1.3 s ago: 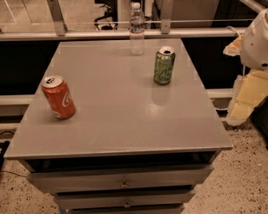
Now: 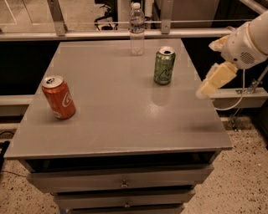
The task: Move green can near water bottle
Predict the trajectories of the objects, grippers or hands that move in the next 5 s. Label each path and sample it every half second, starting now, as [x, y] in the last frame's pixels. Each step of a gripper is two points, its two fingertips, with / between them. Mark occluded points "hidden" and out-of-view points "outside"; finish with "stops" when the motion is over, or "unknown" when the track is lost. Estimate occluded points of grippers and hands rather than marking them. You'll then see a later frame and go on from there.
green soda can: [164, 66] [164, 66] [164, 66] [164, 65] [162, 65] [163, 63] [165, 61] [170, 50] [174, 35] [168, 34] [160, 39]
robot gripper with yellow fingers: [200, 94]/[210, 46] [180, 88]/[195, 47] [163, 84]/[179, 48] [153, 78]/[166, 50] [151, 67]/[159, 53] [153, 65]/[161, 51] [155, 64]/[163, 48] [160, 52]/[168, 38] [164, 37]/[172, 24] [159, 37]/[166, 25] [151, 40]/[158, 28]

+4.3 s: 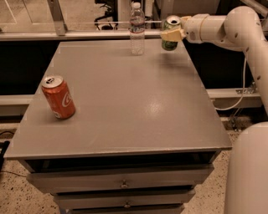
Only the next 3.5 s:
green soda can: [171, 33] [163, 37] [159, 40] [156, 41] [154, 42] stops
robot gripper with yellow fingers: [162, 36]/[169, 23] [153, 39]/[161, 27] [149, 40]/[157, 29] [148, 42]/[155, 31] [146, 43]/[153, 32] [150, 44]/[160, 29] [154, 45]/[166, 26] [157, 46]/[171, 24]

